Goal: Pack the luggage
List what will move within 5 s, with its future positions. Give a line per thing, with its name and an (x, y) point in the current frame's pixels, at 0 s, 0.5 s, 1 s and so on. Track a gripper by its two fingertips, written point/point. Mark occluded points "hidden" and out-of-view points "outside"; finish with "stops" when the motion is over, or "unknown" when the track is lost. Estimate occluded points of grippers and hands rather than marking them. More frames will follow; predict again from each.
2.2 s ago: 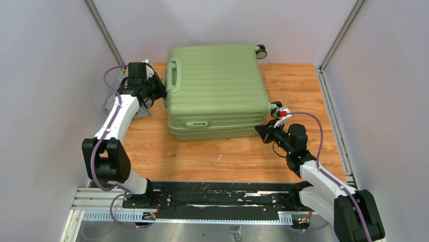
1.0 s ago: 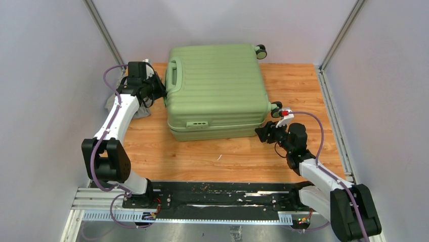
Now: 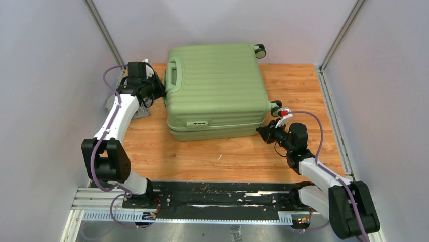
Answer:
robot's left gripper: (169, 92)/(169, 92) (169, 92)/(169, 92) (168, 91)/(168, 91) (168, 92)/(168, 92) (168, 93)/(168, 93) (169, 108)/(170, 108) (168, 115)/(169, 115) (174, 116)/(180, 126) (165, 112)/(163, 124) (166, 107)/(164, 115) (168, 108)/(166, 114)
robot's right gripper: (257, 128)/(258, 127) (257, 128)/(257, 128) (249, 131)/(249, 131) (229, 132)/(229, 132) (198, 135)/(198, 135) (229, 136)/(239, 132) (243, 119)/(252, 119) (248, 114)/(264, 113) (244, 122)/(258, 117) (239, 128)/(251, 121) (232, 131)/(241, 123)

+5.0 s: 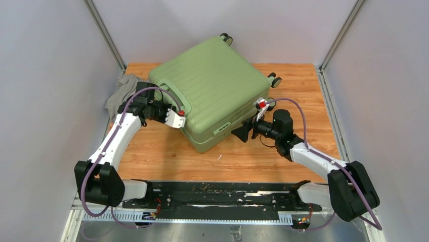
robot's left gripper: (168, 108)/(166, 113) (169, 112)/(169, 113) (170, 114)/(170, 114) (176, 117)/(176, 117) (178, 119)/(178, 119) (164, 119)/(163, 123) (166, 114)/(164, 121) (169, 114)/(166, 123) (170, 115)/(170, 116) (186, 131)/(186, 131) (193, 133)/(193, 133)
robot's right gripper: (232, 131)/(241, 123) (226, 140)/(232, 130) (225, 136)/(227, 134) (225, 139)/(225, 139) (213, 149)/(213, 149) (211, 155)/(212, 154) (212, 154)/(213, 153) (215, 154)/(216, 153) (226, 142)/(228, 141) (247, 127)/(249, 127) (253, 124)/(262, 123)

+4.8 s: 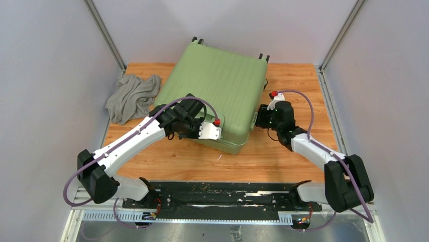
robot's left gripper: (193, 133)/(193, 133) (192, 132)/(192, 133) (191, 130)/(191, 130) (191, 130)/(191, 130) (191, 130)/(191, 130) (191, 131)/(191, 131) (194, 127)/(194, 128) (198, 124)/(198, 125) (198, 124)/(198, 124) (190, 114)/(190, 114) (195, 106)/(195, 110)
robot's right gripper: (252, 117)/(257, 117) (249, 143)/(260, 138) (241, 143)/(246, 138) (242, 142)/(242, 142) (243, 143)/(243, 143) (241, 146)/(241, 146) (237, 155)/(237, 155) (246, 149)/(258, 143) (243, 140)/(252, 134) (241, 139)/(242, 137) (243, 137)/(243, 137)

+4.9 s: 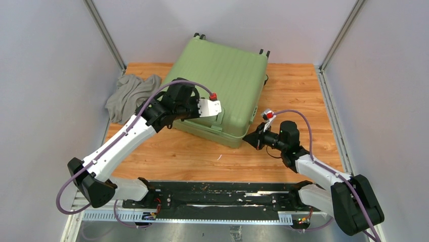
robot's left gripper: (195, 106)/(195, 107) (194, 121)/(193, 129) (193, 125)/(191, 134) (191, 118)/(189, 130) (190, 124)/(189, 126) (190, 124)/(190, 124) (191, 123)/(191, 123) (189, 127)/(189, 127) (188, 128)/(188, 129) (186, 126)/(186, 126) (193, 119)/(196, 125)
robot's right gripper: (243, 137)/(243, 137) (243, 137)/(243, 137) (244, 137)/(244, 137) (244, 137)/(244, 137) (244, 137)/(244, 137) (244, 137)/(244, 137) (247, 138)/(247, 138) (240, 145)/(240, 145) (236, 146)/(236, 146) (231, 149)/(231, 149) (241, 143)/(252, 138)

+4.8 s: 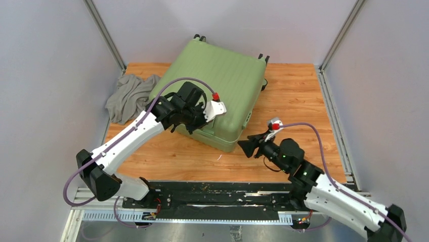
robot's left gripper: (202, 126)/(202, 126) (144, 87)/(152, 93) (135, 99)/(143, 100) (157, 100)/(162, 101) (159, 111)/(163, 113) (156, 108)/(161, 110) (157, 109)/(162, 110) (157, 109)/(162, 109) (157, 108)/(161, 108) (159, 108)/(162, 108) (156, 106)/(158, 106)
robot's right gripper: (238, 142)/(246, 137) (238, 145)/(249, 142) (238, 136)/(249, 135) (248, 123)/(258, 126) (260, 113)/(271, 116) (253, 132)/(260, 130) (246, 131)/(249, 129) (246, 130)/(253, 126) (247, 131)/(247, 130) (248, 131)/(248, 131) (232, 146)/(232, 146)

